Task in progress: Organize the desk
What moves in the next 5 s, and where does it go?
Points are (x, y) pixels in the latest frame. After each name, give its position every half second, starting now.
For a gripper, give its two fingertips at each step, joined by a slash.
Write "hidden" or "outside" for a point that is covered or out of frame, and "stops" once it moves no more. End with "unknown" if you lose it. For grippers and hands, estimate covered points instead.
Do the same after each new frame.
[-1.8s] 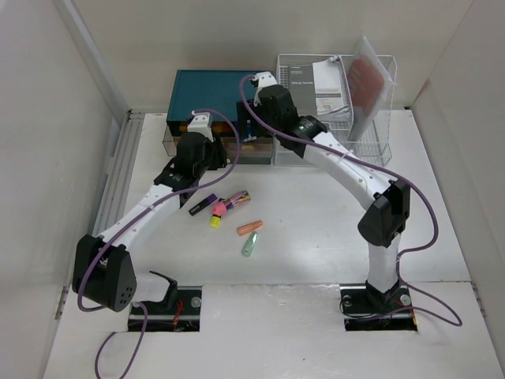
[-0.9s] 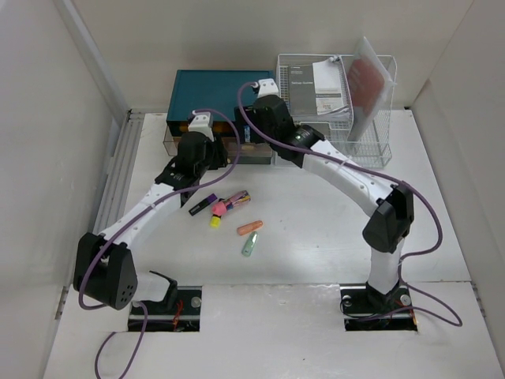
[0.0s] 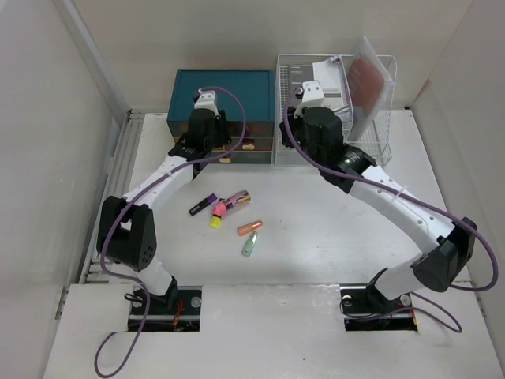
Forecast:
pink-capped tube of pens: (231, 203) (231, 203) (231, 203) (231, 203) (231, 202) (234, 200) (253, 175) (281, 144) (289, 141) stops
robot's left gripper: (217, 132)/(228, 131) (205, 142)/(234, 140) (169, 158)/(200, 151) (151, 158)/(183, 148) (150, 158)/(181, 149) (161, 157)/(188, 150) (190, 161)/(213, 157) (187, 157)/(204, 152) (185, 149)/(199, 144) (194, 152)/(207, 147) (193, 158)/(206, 151)
robot's right gripper: (282, 123)/(288, 121) (274, 148)/(287, 136) (249, 213)/(245, 191) (233, 213)/(229, 191) (233, 215)/(231, 197) (235, 213)/(234, 202) (249, 177)/(252, 164) (283, 144)/(290, 134) (285, 147)/(291, 138) stops

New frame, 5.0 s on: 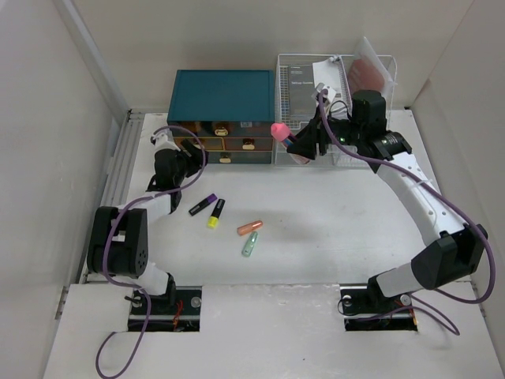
pink-capped tube of pens: (290, 144) (291, 144) (291, 146) (292, 147) (291, 148) (290, 148) (272, 167) (248, 158) (231, 148) (225, 147) (217, 144)
small yellow-framed drawer: (199, 144) (199, 144) (199, 144) (199, 144) (199, 144) (199, 144) (198, 145) (199, 151) (200, 155) stops
robot's left gripper: (193, 159)/(206, 152) (192, 153)/(204, 146) (194, 156)/(205, 148) (193, 148)/(204, 141) (194, 149)/(204, 143) (196, 146)/(203, 143) (196, 152)/(203, 148) (199, 163)/(207, 160) (200, 167)/(208, 163) (201, 172)/(216, 164) (199, 175)/(216, 166)
robot's right gripper: (287, 148)/(292, 140) (288, 149)/(292, 140) (288, 151)/(293, 142) (288, 152)/(293, 144) (288, 153)/(292, 144) (287, 153)/(292, 145) (278, 171)/(278, 162) (245, 163)/(247, 152) (227, 158)/(231, 149) (221, 151)/(226, 142) (215, 150)/(220, 141)

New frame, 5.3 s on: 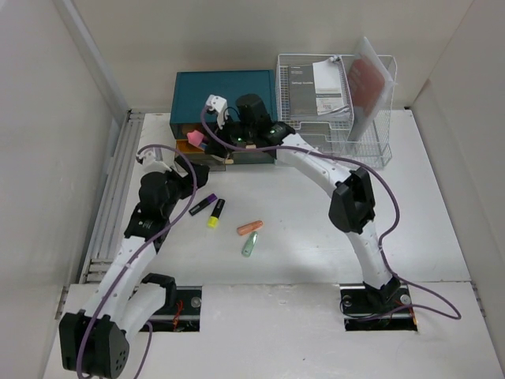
pink-capped tube of pens: (208, 145) (203, 147) (204, 148) (201, 154) (196, 160) (196, 161) (197, 162) (199, 150) (200, 145) stops
small yellow-framed drawer: (200, 157) (200, 157) (200, 157) (200, 157) (200, 158) (200, 158) (200, 158) (201, 151) (201, 146) stops
robot's left gripper: (188, 178)/(207, 167) (174, 185)/(195, 171) (166, 183)/(188, 169) (156, 180)/(180, 166) (148, 179)/(174, 165) stops
robot's right gripper: (205, 152)/(209, 142) (201, 150)/(207, 139) (202, 150)/(207, 139) (200, 155)/(206, 142) (198, 150)/(204, 136) (200, 172)/(200, 172) (211, 170)/(211, 170) (218, 147)/(218, 147) (222, 142)/(222, 142) (230, 161)/(236, 155) (239, 166)/(256, 156)

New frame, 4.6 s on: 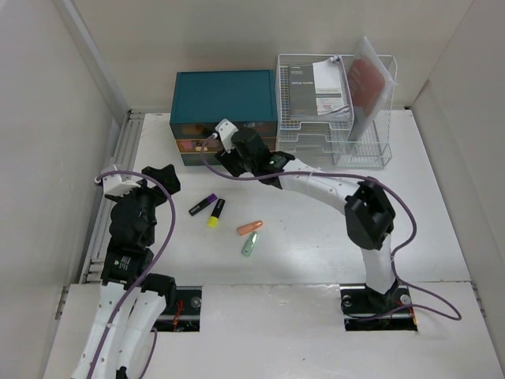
small red-framed drawer: (251, 144) (251, 144) (251, 144) (251, 144) (251, 144) (251, 144) (252, 150) (253, 155) stops
robot's right gripper: (230, 164)/(244, 149) (243, 164)/(261, 157) (252, 154)/(269, 153) (244, 150)/(261, 149) (244, 149)/(260, 148) (247, 147)/(257, 147) (248, 155)/(258, 154) (250, 167)/(260, 166) (246, 175)/(269, 172) (238, 211)/(239, 198) (250, 230)/(247, 221)

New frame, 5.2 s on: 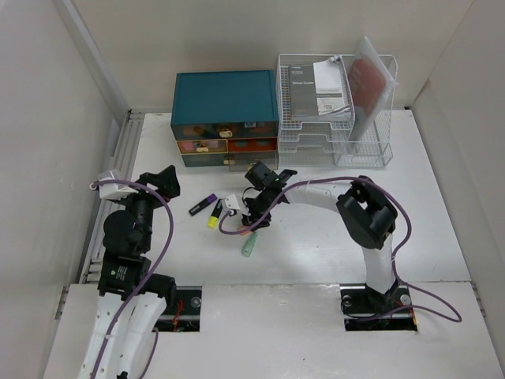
orange highlighter: (250, 227) (249, 226) (238, 161) hidden hidden hidden (269, 154) stops
green highlighter: (250, 244) (250, 244) (250, 244) (250, 244) (250, 244) (250, 244) (250, 244) (250, 244) (248, 243) (245, 241) (234, 226)
robot's right gripper: (251, 231)/(248, 223) (251, 229)/(249, 224) (239, 167)/(241, 161) (257, 151)/(261, 146) (256, 151)/(268, 141) (246, 172)/(250, 154) (258, 239)/(249, 229) (258, 245)/(250, 236) (251, 243)/(244, 234) (251, 245)/(245, 238) (241, 231)/(239, 226)

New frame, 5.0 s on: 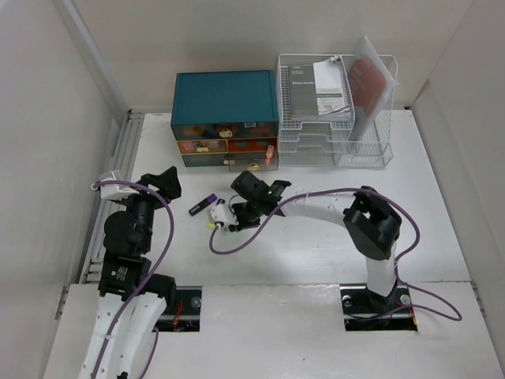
small red-framed drawer: (253, 157) (253, 157) (253, 157) (253, 157) (253, 157) (253, 154) (252, 145) stops
green highlighter: (234, 226) (252, 163) (258, 146) (255, 155) (253, 156) (253, 156) hidden hidden hidden (252, 144) (252, 144)
robot's left gripper: (147, 176)/(174, 166) (147, 176)/(174, 166) (147, 176)/(174, 166) (147, 176)/(174, 166) (147, 176)/(174, 166) (147, 176)/(175, 166) (147, 176)/(175, 166) (148, 176)/(176, 166) (173, 175)/(192, 170) (198, 178)/(212, 170) (213, 170)/(223, 163)
robot's right gripper: (239, 228)/(237, 222) (260, 153)/(264, 148) (264, 150)/(267, 145) (262, 151)/(269, 143) (245, 161)/(245, 161) (255, 165)/(255, 165) (264, 149)/(264, 149) (264, 152)/(264, 152) (250, 175)/(255, 154) (274, 155)/(283, 135) (279, 152)/(286, 136)

